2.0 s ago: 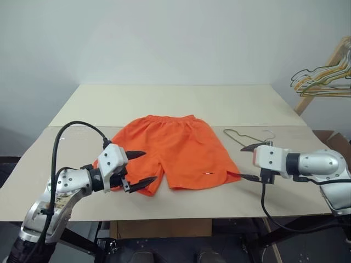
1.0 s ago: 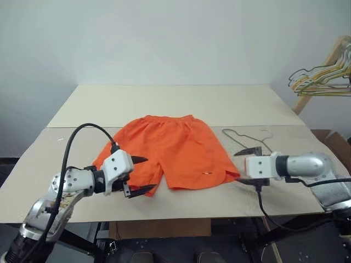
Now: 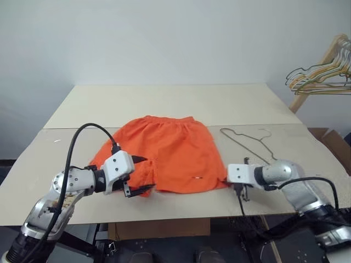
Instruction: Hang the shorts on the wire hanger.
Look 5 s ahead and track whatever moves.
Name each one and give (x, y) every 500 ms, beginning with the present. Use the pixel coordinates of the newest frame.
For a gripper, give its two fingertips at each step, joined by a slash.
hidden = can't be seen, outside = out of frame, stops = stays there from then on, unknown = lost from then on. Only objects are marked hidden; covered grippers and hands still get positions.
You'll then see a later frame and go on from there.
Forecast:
orange shorts: (162, 155) (151, 157) (150, 157) (147, 157) (147, 157) (143, 159) (138, 162) (133, 165) (131, 166) (147, 157) (165, 158)
left gripper: (148, 159)/(156, 185) (148, 154)/(157, 179) (150, 152)/(160, 176) (173, 155)/(187, 171) (183, 170)/(188, 174) (173, 178)/(175, 179) (155, 184)/(156, 186) (136, 191)/(137, 194) (129, 191)/(129, 193) (140, 164)/(140, 167) (141, 159)/(141, 161)
right gripper: (224, 180)/(224, 182) (169, 173)/(168, 175) (188, 173)/(188, 180) (218, 162)/(215, 175) (226, 157)/(221, 171) (219, 155)/(217, 168) (208, 154)/(209, 166) (196, 153)/(200, 165) (196, 156)/(198, 160) (211, 147)/(212, 149) (228, 171)/(228, 173)

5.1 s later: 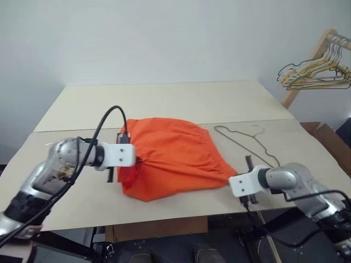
orange shorts: (168, 158) (161, 163) (159, 168) (156, 170) stops
green wire hanger: (250, 143) (254, 144) (258, 146) (255, 145) (252, 144) (251, 144) (250, 145) (239, 136) (214, 111) (192, 92) (184, 95)
left gripper: (140, 159)/(140, 161) (122, 175)/(119, 186) (116, 192)/(108, 216) (133, 177)/(126, 210) (158, 163)/(156, 196) (158, 166)/(156, 198) (158, 168)/(156, 200) (159, 154)/(160, 180) (159, 117)/(171, 127) (162, 88)/(180, 87) (172, 90)/(178, 91)
right gripper: (231, 178)/(231, 180) (219, 184)/(221, 192) (221, 192)/(227, 209) (233, 163)/(235, 179) (248, 145)/(247, 148) (248, 150)/(246, 153) (247, 155)/(246, 157) (237, 151)/(236, 153) (213, 136)/(213, 138) (194, 125)/(193, 127) (192, 129)/(189, 132)

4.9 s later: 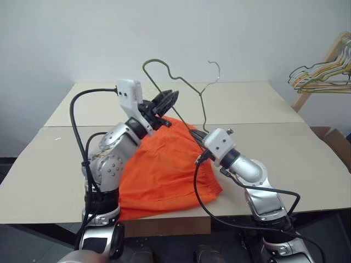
green wire hanger: (185, 95) (178, 95) (162, 89) (154, 85) (150, 83) (151, 82) (196, 111) (240, 150) (244, 159) (247, 163) (244, 165)
left gripper: (172, 90)/(179, 91) (172, 90)/(173, 92) (150, 84)/(152, 86) (133, 80)/(134, 82) (124, 78)/(126, 81) (134, 87)/(136, 95) (153, 155)/(159, 178) (154, 164)/(154, 193) (155, 167)/(155, 196) (157, 167)/(157, 196) (157, 169)/(157, 198)
right gripper: (190, 129)/(189, 131) (196, 127)/(188, 138) (195, 129)/(186, 145) (185, 139)/(182, 154) (180, 146)/(179, 157) (179, 150)/(178, 152) (213, 162)/(213, 164) (258, 190)/(258, 192) (261, 194)/(261, 196) (263, 197)/(263, 199) (262, 201)/(262, 202)

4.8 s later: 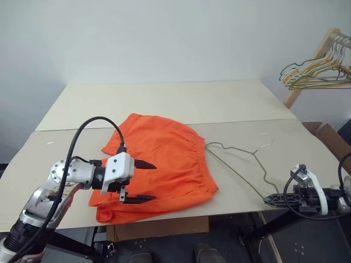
orange shorts: (154, 171) (155, 170) (156, 170) (160, 167) (162, 164) (158, 163) (154, 165) (151, 167) stops
green wire hanger: (248, 165) (239, 165) (222, 156) (216, 148) (208, 136) (195, 126) (181, 128) (173, 131) (170, 132) (168, 133) (166, 131)
left gripper: (157, 168)/(157, 197) (157, 170)/(157, 199) (156, 172)/(155, 201) (156, 172)/(157, 201) (154, 152)/(158, 179) (150, 108)/(154, 135) (154, 97)/(151, 123) (159, 113)/(156, 127) (158, 120)/(156, 129) (154, 124)/(154, 130) (154, 123)/(155, 132)
right gripper: (264, 199)/(264, 201) (258, 203)/(258, 205) (237, 190)/(237, 191) (228, 179)/(228, 180) (224, 169)/(224, 170) (221, 160)/(221, 161) (214, 155)/(214, 156) (210, 155)/(210, 157) (209, 155)/(209, 156) (209, 154)/(209, 156) (207, 152)/(207, 153)

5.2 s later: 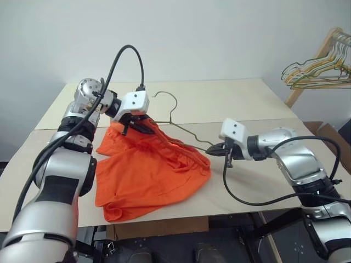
orange shorts: (148, 168) (145, 168) (141, 169) (140, 169) (140, 168) (149, 169) (157, 170) (171, 168) stops
green wire hanger: (166, 129) (161, 128) (156, 127) (155, 125) (154, 124) (149, 129) (154, 138) (165, 134) stops
left gripper: (154, 122)/(155, 133) (148, 121)/(149, 131) (142, 120)/(144, 129) (141, 120)/(144, 128) (140, 120)/(143, 129) (135, 124)/(138, 133) (134, 131)/(136, 139) (149, 124)/(151, 133) (150, 124)/(152, 133) (153, 124)/(156, 133) (153, 125)/(155, 133)
right gripper: (206, 151)/(206, 152) (220, 150)/(218, 156) (234, 150)/(230, 159) (215, 162)/(213, 167) (196, 165)/(195, 167) (212, 158)/(212, 160) (218, 152)/(218, 154) (211, 138)/(210, 140) (206, 135)/(202, 142) (204, 136)/(200, 154) (205, 139)/(195, 157)

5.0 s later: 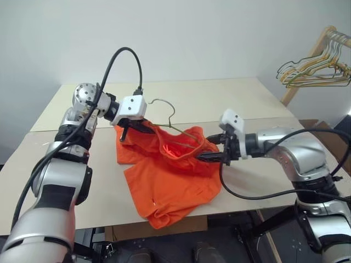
orange shorts: (169, 170) (171, 171) (173, 172) (194, 165) (234, 155) (299, 143) (313, 139) (317, 140) stops
green wire hanger: (167, 135) (170, 136) (177, 139) (206, 126) (243, 113) hidden hidden hidden hidden hidden hidden
left gripper: (153, 125)/(155, 133) (155, 128)/(157, 136) (156, 128)/(156, 140) (154, 103)/(153, 128) (160, 85)/(165, 114) (164, 94)/(176, 120) (167, 95)/(180, 122) (168, 96)/(182, 125) (170, 91)/(183, 123) (170, 94)/(183, 125) (156, 102)/(171, 129)
right gripper: (205, 139)/(195, 157) (197, 147)/(195, 150) (201, 153)/(200, 156) (227, 142)/(226, 145) (261, 135)/(259, 137) outside outside outside outside outside (293, 74)/(331, 71)

